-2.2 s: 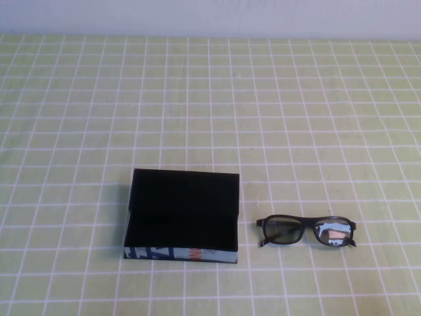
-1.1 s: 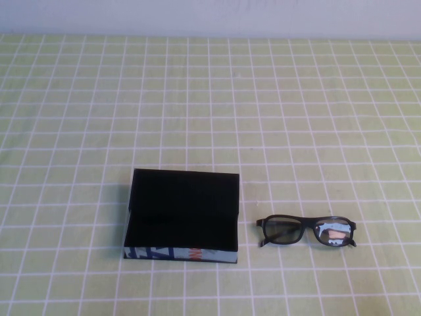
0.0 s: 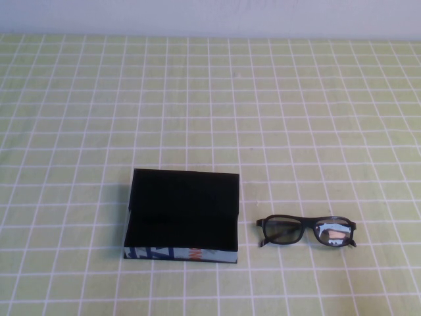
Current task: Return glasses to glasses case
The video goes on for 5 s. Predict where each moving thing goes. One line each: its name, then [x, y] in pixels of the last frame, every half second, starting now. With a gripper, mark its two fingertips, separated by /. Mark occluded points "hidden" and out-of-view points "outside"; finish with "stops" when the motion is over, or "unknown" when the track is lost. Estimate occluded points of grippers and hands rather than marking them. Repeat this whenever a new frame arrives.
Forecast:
black-framed glasses: [307, 230] [307, 230] [307, 230] [307, 230] [307, 230] [306, 229] [306, 227] [302, 223] [288, 211] [207, 220] [184, 225]
robot's right gripper: outside outside [387, 232]/[387, 232] [306, 205]/[306, 204] [311, 232]/[308, 206] [309, 233]/[306, 209] [304, 230]/[302, 208] [307, 229]/[306, 221] [298, 223]/[298, 220] [193, 218]/[193, 215] [180, 227]/[180, 223]

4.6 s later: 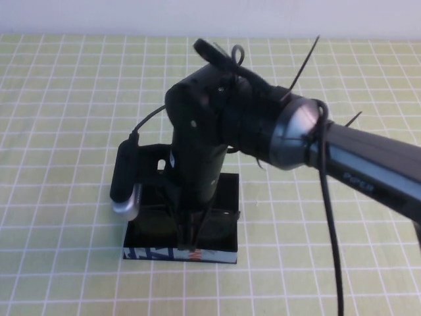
black-framed glasses: [187, 223] [183, 225] [183, 230] stops
robot's left gripper: outside outside outside outside outside outside outside outside [84, 282]/[84, 282] [155, 267]/[155, 267] [160, 254]/[160, 254]
robot's right gripper: [184, 224]/[184, 220] [181, 229]/[181, 225] [182, 237]/[182, 234] [181, 241]/[182, 226] [189, 196]/[193, 181] [228, 150]/[228, 150] [239, 131]/[239, 131] [234, 129]/[234, 129] [232, 136]/[232, 136] [223, 144]/[223, 144] [219, 136]/[219, 136]

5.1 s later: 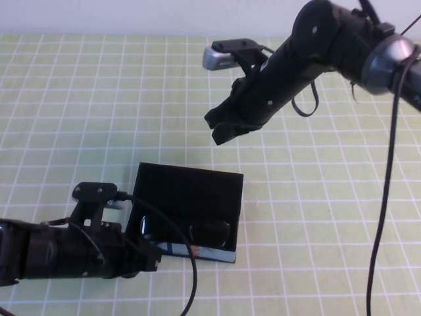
black glasses case: [184, 213] [185, 213] [187, 216] [180, 235] stops
robot's left gripper: [159, 254]/[159, 254] [160, 253]/[160, 253] [160, 252]/[160, 252] [154, 251]/[154, 251] [123, 213]/[123, 213] [45, 194]/[45, 194] outside outside outside outside outside
robot's right gripper: [218, 139]/[218, 139] [219, 175]/[219, 175] [207, 183]/[207, 183] [180, 218]/[180, 218] [182, 235]/[182, 235] [180, 220]/[180, 220] [218, 144]/[218, 144] [382, 200]/[382, 200] outside outside outside

